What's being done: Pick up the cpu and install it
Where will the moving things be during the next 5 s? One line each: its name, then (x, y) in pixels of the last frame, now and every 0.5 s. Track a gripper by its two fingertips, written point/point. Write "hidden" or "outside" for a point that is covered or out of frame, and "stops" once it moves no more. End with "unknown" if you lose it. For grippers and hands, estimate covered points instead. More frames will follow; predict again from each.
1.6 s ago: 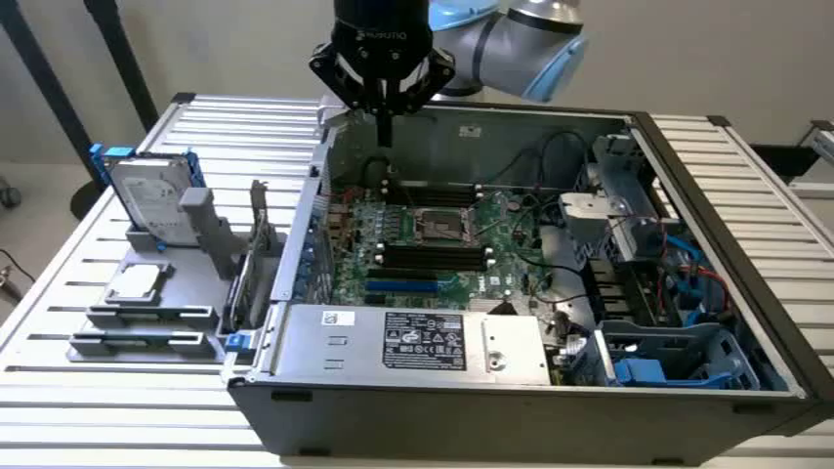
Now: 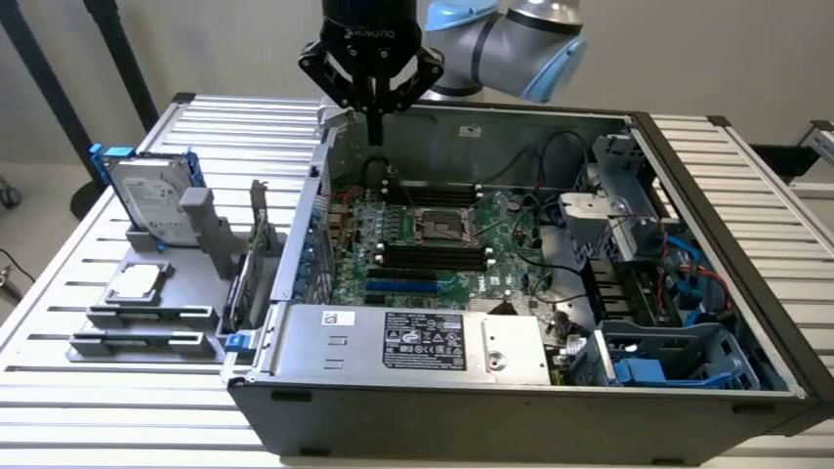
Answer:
gripper: (374, 141)/(374, 141) (353, 137)/(352, 137) (331, 135)/(331, 135) (309, 135)/(309, 135) (288, 136)/(287, 136) (266, 136)/(265, 136) (244, 137)/(243, 137) (221, 137)/(221, 137) (199, 138)/(198, 138) (177, 140)/(177, 140) (156, 143)/(155, 143)

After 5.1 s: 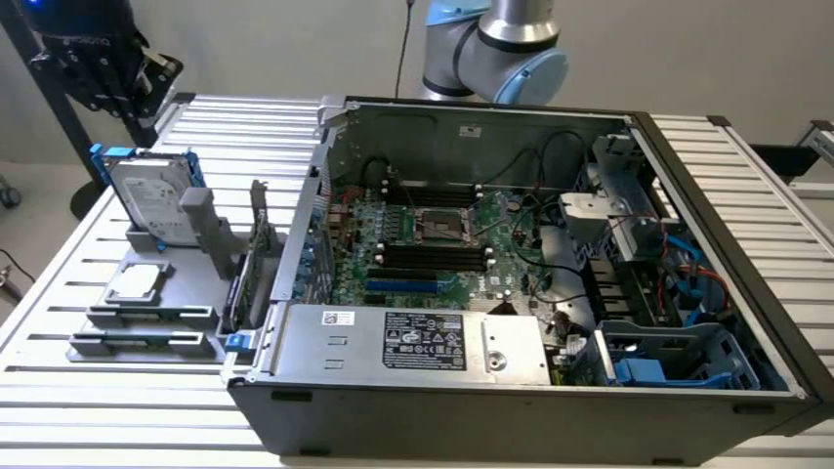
gripper: (152, 143)/(151, 143) (130, 146)/(130, 146) (110, 149)/(109, 149) (100, 150)/(100, 150) (100, 150)/(100, 150) (100, 150)/(100, 150) (104, 151)/(96, 150) (113, 151)/(86, 149) (123, 152)/(76, 148) (124, 164)/(72, 159) (121, 178)/(68, 174)

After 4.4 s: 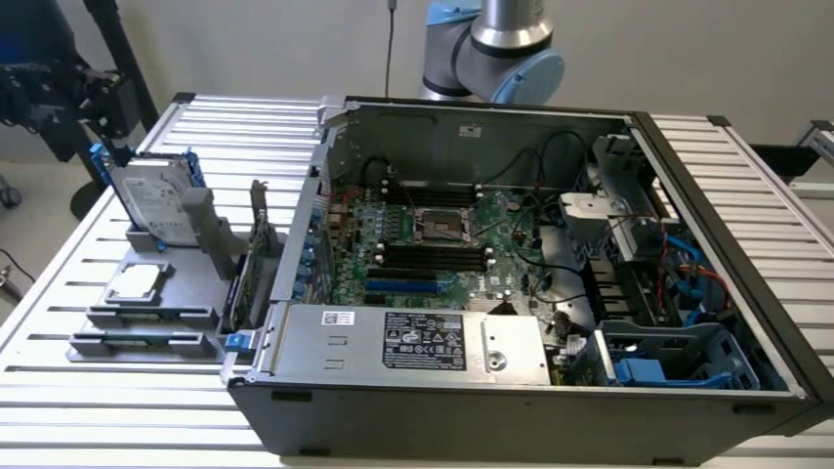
gripper: (124, 161)/(72, 156) (121, 176)/(68, 171) (123, 183)/(70, 180) (127, 189)/(73, 188) (129, 197)/(76, 195) (132, 204)/(79, 203) (135, 211)/(82, 211) (137, 218)/(85, 218) (139, 225)/(87, 225) (140, 232)/(89, 232) (142, 239)/(91, 239)

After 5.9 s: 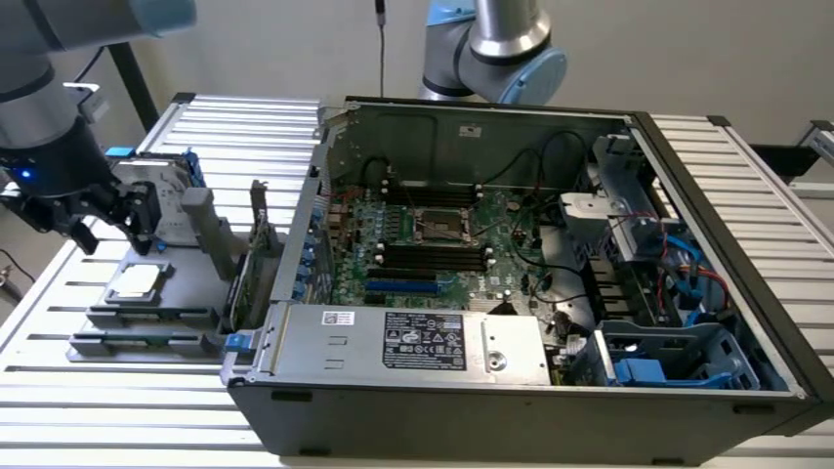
gripper: (145, 250)/(96, 250) (148, 255)/(99, 255) (150, 261)/(102, 261) (153, 266)/(106, 266) (156, 271)/(109, 271) (158, 276)/(112, 276) (161, 279)/(115, 280) stops

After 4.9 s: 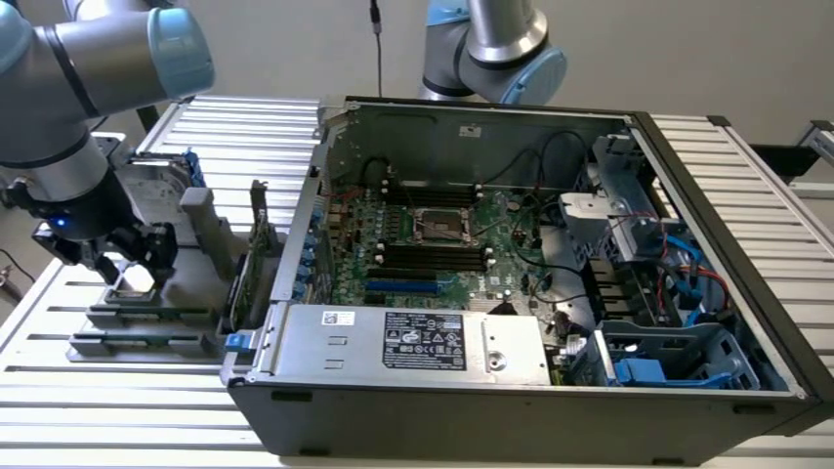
square silver CPU: (136, 280) (136, 280) (136, 280) (136, 280) (135, 280) (134, 278) (129, 269) (122, 258) (117, 245) (114, 232) (111, 218)
gripper: (162, 281)/(117, 280) (162, 282)/(117, 280) (162, 282)/(118, 280) (159, 282)/(121, 281) (158, 282)/(122, 281) (158, 282)/(122, 281) (152, 273)/(115, 271) (145, 261)/(106, 260) (141, 249)/(101, 248) (139, 237)/(98, 235) (137, 223)/(95, 221)

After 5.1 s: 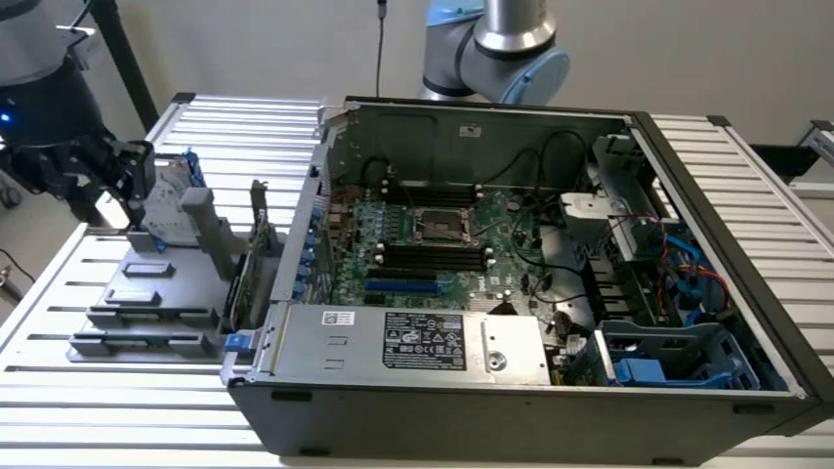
square silver CPU: (111, 215) (115, 201) (125, 185) (138, 170) (156, 159) (177, 153) (199, 153) (223, 152) (247, 153) (272, 154) (296, 154)
gripper: (137, 220)/(94, 218) (140, 205)/(96, 203) (149, 189)/(104, 187) (165, 174)/(118, 172) (183, 162)/(135, 160) (203, 156)/(155, 153) (226, 154)/(178, 151) (250, 155)/(202, 152) (274, 156)/(227, 153) (297, 156)/(250, 153) (321, 157)/(275, 154)

